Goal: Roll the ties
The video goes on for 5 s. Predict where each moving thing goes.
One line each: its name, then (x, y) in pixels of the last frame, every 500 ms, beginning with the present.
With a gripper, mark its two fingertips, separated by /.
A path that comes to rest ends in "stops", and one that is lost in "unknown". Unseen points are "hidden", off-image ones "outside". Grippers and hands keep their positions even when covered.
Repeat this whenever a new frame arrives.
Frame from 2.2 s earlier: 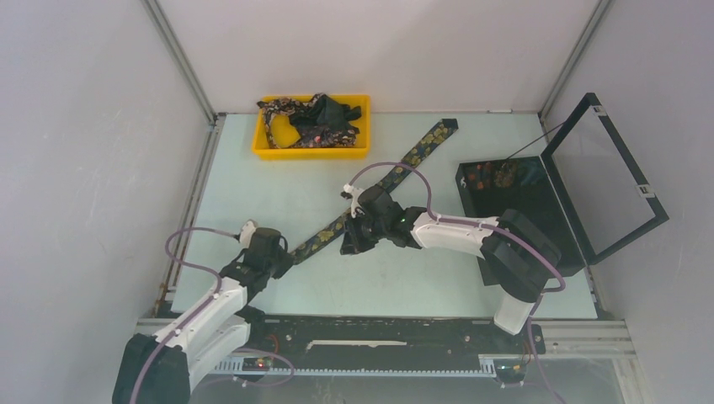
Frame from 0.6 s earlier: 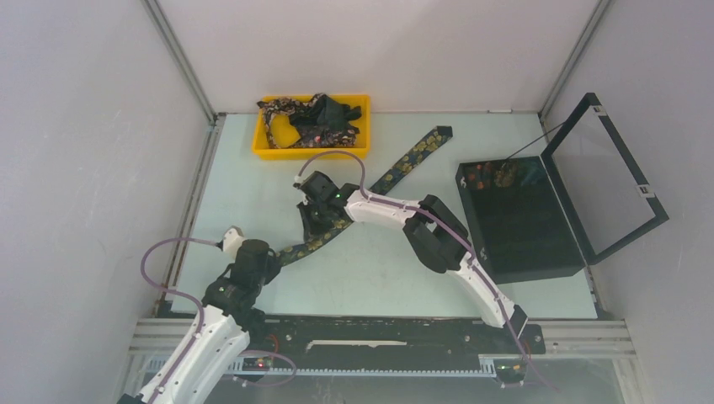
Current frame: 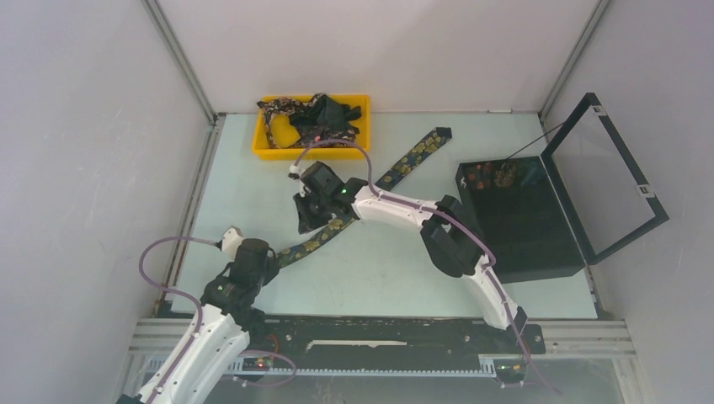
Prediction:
robot's right gripper: (301, 232)/(301, 232) (291, 262)/(291, 262) (296, 259)/(296, 258) (284, 243)/(284, 243) (288, 252)/(288, 252) (293, 239)/(293, 239) (288, 259)/(288, 259) (290, 255)/(290, 255) (288, 249)/(288, 249) (283, 262)/(283, 262) (277, 263)/(277, 263)

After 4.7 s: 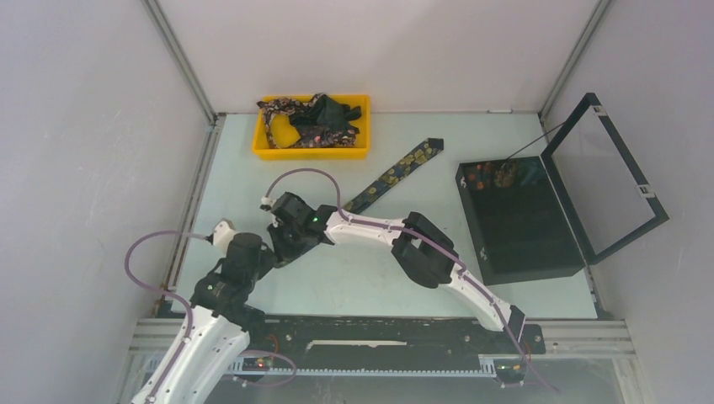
robot's left gripper: (269, 254)/(269, 254) (271, 254)/(271, 254) (280, 249)/(280, 249) (287, 249)/(287, 249) (286, 247)/(292, 242) (285, 245)/(291, 240) (277, 248)/(279, 246) (270, 251)/(270, 251) (279, 251)/(279, 251) stops
robot's right gripper: (276, 262)/(276, 262) (289, 262)/(289, 262) (310, 253)/(310, 253) (315, 273)/(315, 273) (314, 274)/(314, 274) (314, 265)/(314, 265) (299, 247)/(299, 247) (282, 242)/(282, 242) (283, 244)/(284, 243) (287, 250)/(287, 250) (289, 250)/(289, 249)

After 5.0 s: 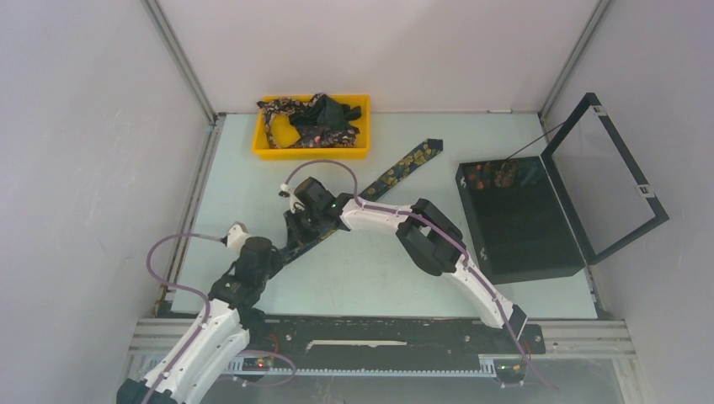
robot's left gripper: (279, 255)/(279, 255) (274, 262)/(282, 253) (264, 265)/(274, 252) (271, 266)/(277, 257) (276, 258)/(276, 258) (274, 259)/(274, 259) (273, 261)/(273, 261) (272, 256)/(272, 256) (272, 255)/(272, 255) (274, 256)/(274, 256) (281, 251)/(281, 251)
robot's right gripper: (289, 250)/(289, 249) (289, 250)/(290, 250) (290, 250)/(290, 250) (290, 250)/(290, 250) (291, 250)/(292, 250) (293, 246)/(296, 245) (285, 249)/(287, 248) (287, 253)/(289, 251) (282, 258)/(283, 257) (278, 265)/(279, 264) (284, 260)/(286, 259)

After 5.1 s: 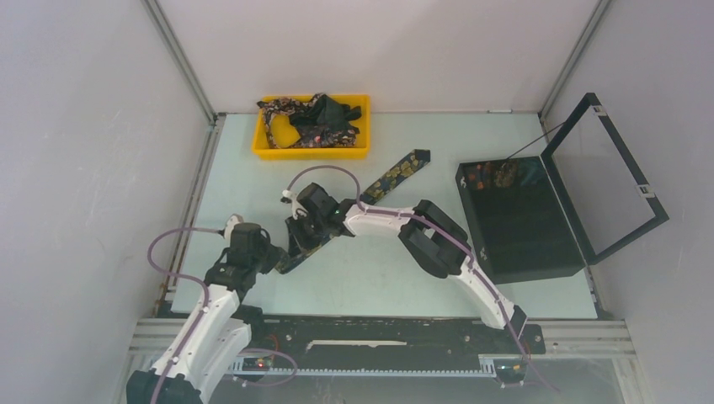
robot's left gripper: (282, 252)/(282, 252) (286, 252)/(286, 252) (288, 256)/(292, 252) (285, 257)/(293, 249) (287, 255)/(288, 253) (285, 253)/(286, 252) (285, 255)/(285, 255) (278, 258)/(280, 257) (268, 264)/(280, 251) (273, 269)/(283, 257) (280, 267)/(288, 254)
robot's right gripper: (289, 257)/(291, 256) (302, 247)/(304, 246) (306, 256)/(308, 255) (303, 257)/(305, 256) (295, 247)/(297, 246) (289, 245)/(291, 243) (285, 250)/(287, 249) (288, 255)/(290, 254) (290, 256)/(292, 255) stops

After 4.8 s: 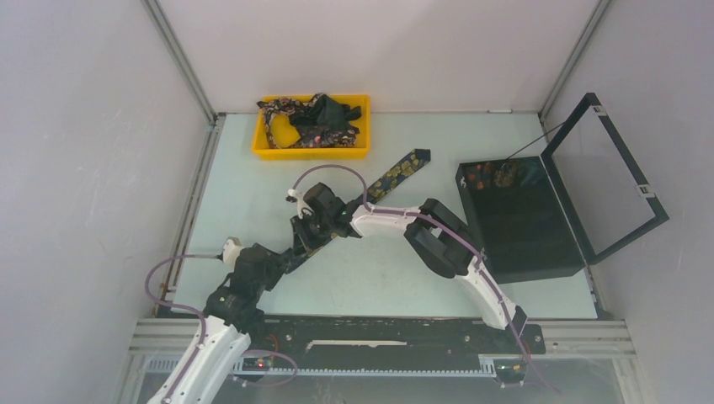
robot's left gripper: (278, 269)/(287, 257) (281, 265)/(288, 253) (280, 266)/(287, 255) (284, 258)/(284, 258) (277, 256)/(277, 256) (273, 252)/(273, 252) (271, 252)/(271, 252) (274, 252)/(274, 252) (282, 253)/(282, 253) (286, 252)/(286, 252) (286, 252)/(290, 250)
robot's right gripper: (294, 255)/(296, 255) (295, 256)/(296, 255) (295, 256)/(296, 255) (295, 256)/(297, 255) (292, 246)/(295, 245) (283, 248)/(285, 247) (280, 254)/(282, 253) (278, 258)/(280, 257) (285, 262)/(287, 261) (295, 258)/(297, 257) (318, 241)/(320, 240)

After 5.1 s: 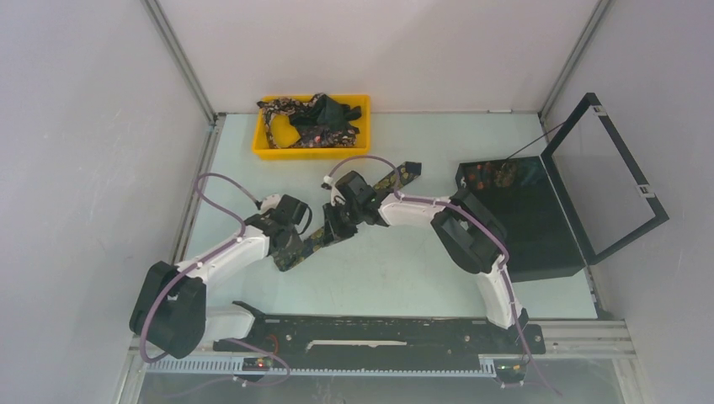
robot's left gripper: (285, 252)/(294, 248) (284, 251)/(303, 241) (278, 246)/(298, 234) (260, 251)/(275, 239) (256, 260)/(268, 248) (259, 264)/(269, 252) (263, 263)/(274, 251) (256, 255)/(267, 245) (257, 244)/(263, 240) (272, 234)/(272, 234) (287, 244)/(287, 244)
robot's right gripper: (322, 244)/(324, 244) (317, 247)/(320, 247) (311, 254)/(313, 253) (290, 248)/(292, 247) (284, 252)/(286, 251) (290, 252)/(292, 251) (294, 252)/(296, 251) (296, 248)/(298, 247) (302, 261)/(304, 260) (299, 268)/(301, 266) (295, 261)/(297, 259)

